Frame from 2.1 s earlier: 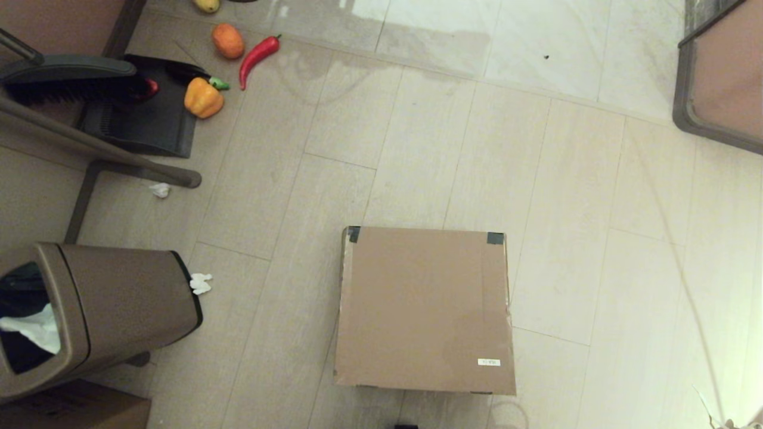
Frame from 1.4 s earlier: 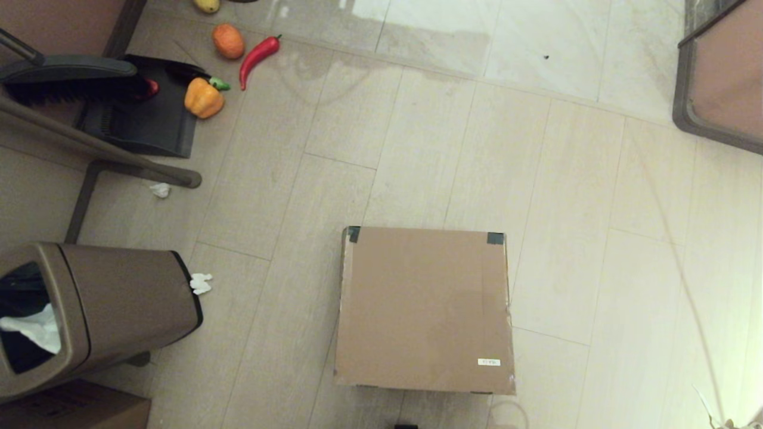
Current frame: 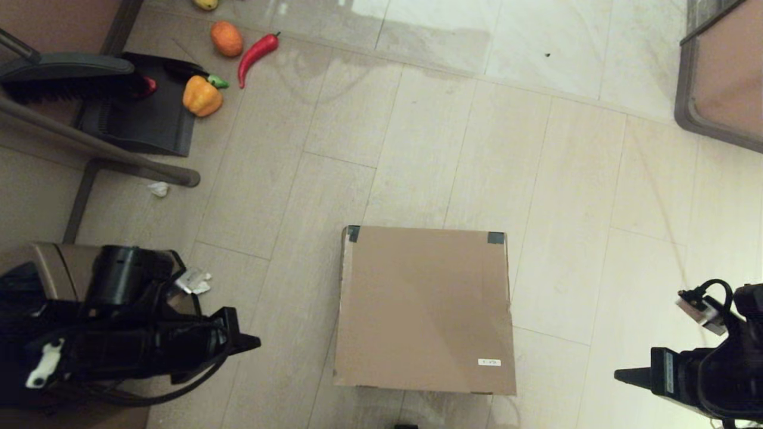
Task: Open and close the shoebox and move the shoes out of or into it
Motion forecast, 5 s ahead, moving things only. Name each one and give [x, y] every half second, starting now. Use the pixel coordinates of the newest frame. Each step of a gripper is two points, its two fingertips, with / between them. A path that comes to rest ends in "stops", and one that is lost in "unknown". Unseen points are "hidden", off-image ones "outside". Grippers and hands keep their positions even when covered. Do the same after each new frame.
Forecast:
robot's left gripper: [250, 347]/[251, 346] [302, 323]/[303, 323] [313, 312]/[315, 312] [330, 309]/[332, 309] [334, 314]/[335, 313] [330, 316]/[331, 316] [323, 311]/[324, 310] [332, 314]/[333, 313] [339, 315]/[340, 314] [335, 312]/[336, 312] [331, 309]/[332, 308]
robot's right gripper: [615, 367]/[617, 368] [566, 346]/[567, 347] [517, 335]/[518, 336] [505, 331]/[506, 332] [499, 324]/[500, 325] [506, 330]/[507, 331] [510, 328]/[511, 328] [506, 327]/[507, 328] [500, 333]/[502, 333] [505, 331]/[506, 332] [509, 343]/[510, 344]

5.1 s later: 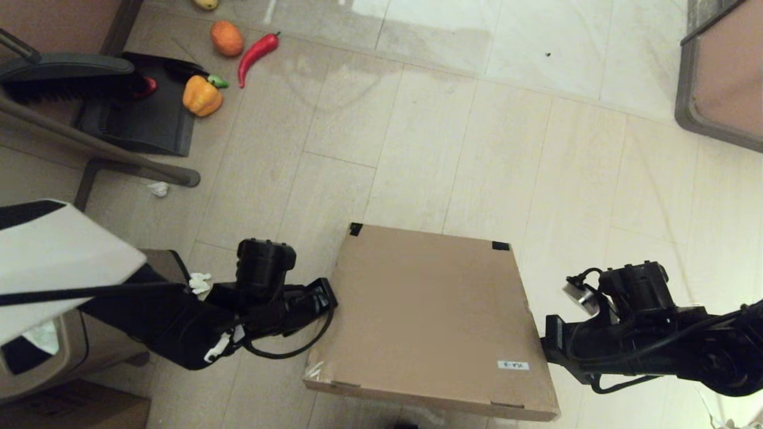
brown cardboard shoebox: [430, 322] [439, 328] [445, 325] [443, 320] [442, 314] [441, 309] [442, 302] [440, 282] [435, 253] [425, 227] [423, 248]
robot's left gripper: [332, 309]/[333, 308] [336, 295]/[337, 294] [336, 284]/[338, 283] [337, 279]/[338, 278] [332, 273]/[333, 272] [314, 254]/[316, 254] [309, 255]/[310, 254] [308, 255]/[309, 254] [306, 255]/[307, 254] [282, 270]/[283, 269] [243, 296]/[245, 296]
robot's right gripper: [511, 347]/[512, 348] [518, 360]/[519, 361] [525, 351]/[526, 352] [534, 356]/[535, 358] [536, 341]/[537, 343] [538, 330]/[539, 332] [542, 314]/[543, 315] [542, 267]/[542, 269] [540, 216]/[540, 218] [535, 219]/[536, 221] [506, 314]/[508, 314]

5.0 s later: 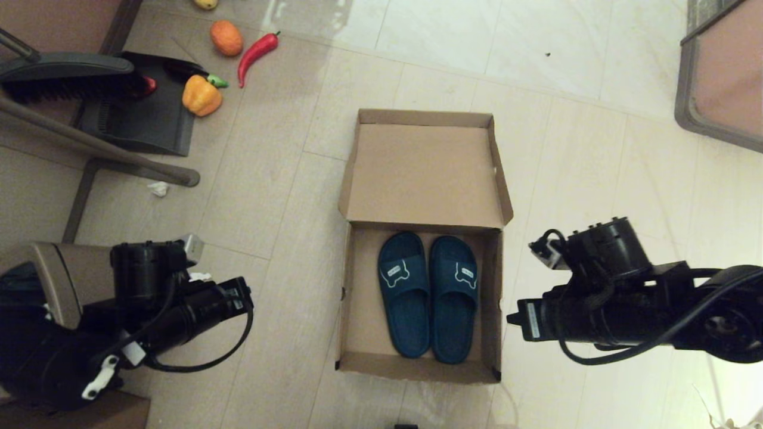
blue slipper with bear outline: [404, 293] [404, 293] [404, 293] [404, 293] [404, 293] [404, 293] [403, 292] [401, 294] [395, 301] [390, 290] [469, 240]
blue slipper with bear outline: [453, 298] [453, 298] [453, 298] [453, 298] [453, 298] [453, 297] [453, 294] [449, 297] [447, 302] [447, 293] [523, 255]
robot's left gripper: [243, 296]/[245, 296] [230, 293]/[232, 293] [230, 295]/[232, 294] [230, 294]/[232, 293] [225, 285]/[227, 285] [225, 286]/[226, 285] [224, 286]/[226, 285] [224, 288]/[226, 287] [224, 289]/[226, 288] [222, 302]/[224, 301] [223, 303]/[224, 303]
robot's right gripper: [506, 314]/[508, 314] [459, 300]/[461, 299] [433, 308]/[454, 307] [415, 303]/[450, 301] [412, 297]/[451, 297] [407, 288]/[449, 290] [411, 286]/[446, 287] [424, 288]/[428, 288] [422, 296]/[426, 296] [416, 286]/[422, 286] [492, 242]/[497, 243]

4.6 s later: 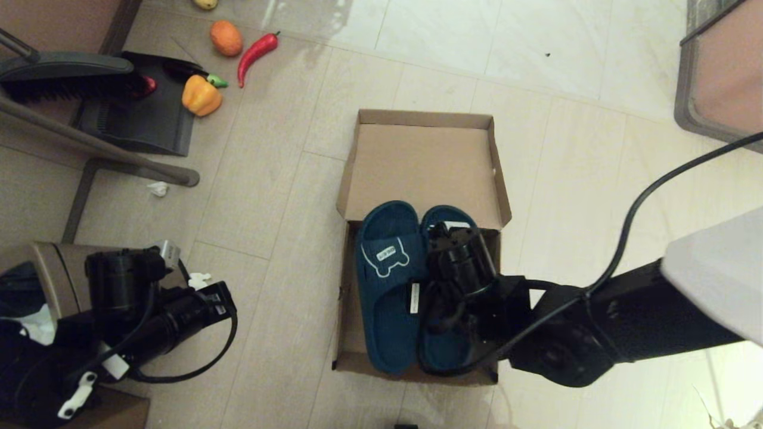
blue slipper with bear outline: [389, 286] [489, 229] [511, 241] [528, 258] [545, 275] [545, 275] [547, 275] [553, 279] [549, 272] [502, 276] [443, 294]
blue slipper with bear outline: [447, 290] [542, 246] [560, 259] [572, 277] [584, 294] [584, 294] [587, 295] [598, 301] [601, 292] [565, 287] [502, 298]
robot's left gripper: [222, 302]/[223, 301] [223, 305]/[225, 304] [231, 297]/[233, 296] [230, 292]/[231, 291] [219, 294]/[221, 293] [210, 292]/[212, 291] [205, 289]/[206, 288] stops
robot's right gripper: [420, 280]/[425, 280] [517, 230]/[522, 231] [608, 237]/[614, 239] [581, 276]/[594, 281] [563, 290]/[598, 303] [557, 277]/[598, 294] [561, 270]/[595, 285] [578, 278]/[584, 280] [579, 269]/[585, 272] [539, 258]/[547, 259] [453, 285]/[460, 285]

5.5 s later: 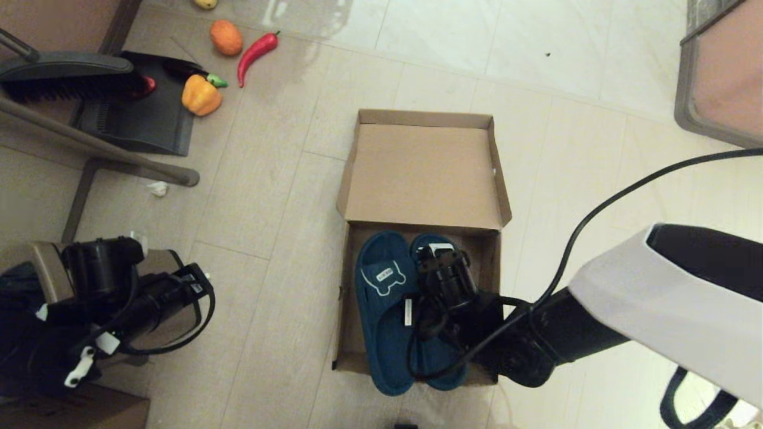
brown cardboard shoebox: [422, 248] [422, 248] [422, 249] [422, 249] [422, 249] [422, 249] [422, 249] [422, 249] [414, 253] [403, 264] [402, 272]
blue slipper with bear outline: [387, 312] [394, 308] [401, 296] [402, 294] [402, 294] [402, 294] [402, 294] [402, 294] [397, 298] [388, 309] [385, 316]
blue slipper with bear outline: [439, 311] [444, 310] [447, 300] [448, 298] [448, 298] [448, 298] [448, 298] [448, 298] [443, 301] [434, 312] [430, 319]
robot's left gripper: [196, 288]/[198, 287] [189, 287]/[191, 286] [185, 278]/[187, 277] [195, 266]/[197, 265] [249, 243]/[251, 242] [283, 221]/[284, 220] [316, 210]/[317, 210] [328, 217]/[329, 216] [330, 233]/[331, 232] [320, 266]/[321, 265] [316, 288]/[317, 287]
robot's right gripper: [413, 294]/[419, 293] [418, 293]/[424, 293] [415, 291]/[441, 291] [413, 284]/[455, 284] [450, 218]/[477, 223] [518, 160]/[519, 161] [541, 188]/[542, 189] [512, 214]/[513, 215] [487, 218]/[487, 219] [479, 247]/[480, 248] [487, 247]/[488, 248]

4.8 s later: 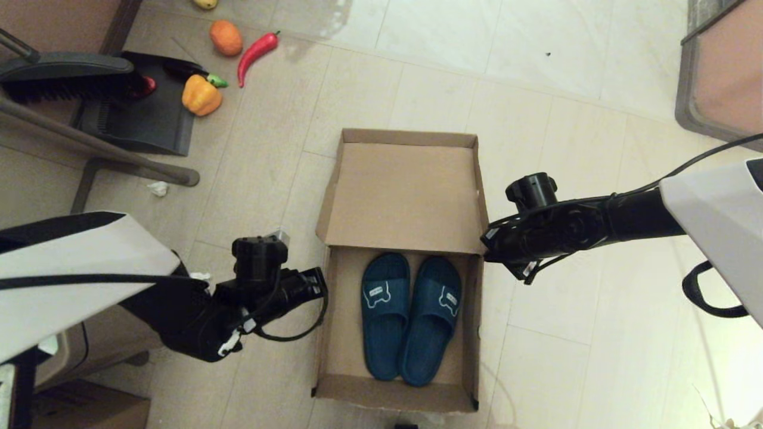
blue slipper with bear outline: [430, 319] [430, 319] [431, 320] [435, 321] [438, 322] [438, 322] [439, 323] [441, 325] stops
robot's left gripper: [317, 283]/[318, 283] [314, 282]/[316, 281] [319, 283]/[321, 283] [322, 302]/[323, 302] [325, 310]/[327, 310] [304, 288]/[305, 287] [326, 291]/[327, 290] [322, 325]/[324, 324] [307, 311]/[308, 310] [313, 246]/[314, 245] [323, 214]/[324, 213]
robot's right gripper: [483, 253]/[484, 254] [487, 243]/[488, 244] [486, 248]/[487, 249] [496, 242]/[497, 243] [498, 239]/[499, 240] [495, 240]/[496, 241] [487, 242]/[488, 243] [482, 248]/[483, 249] [500, 256]/[501, 257] [499, 227]/[500, 228] [487, 219]/[488, 220]

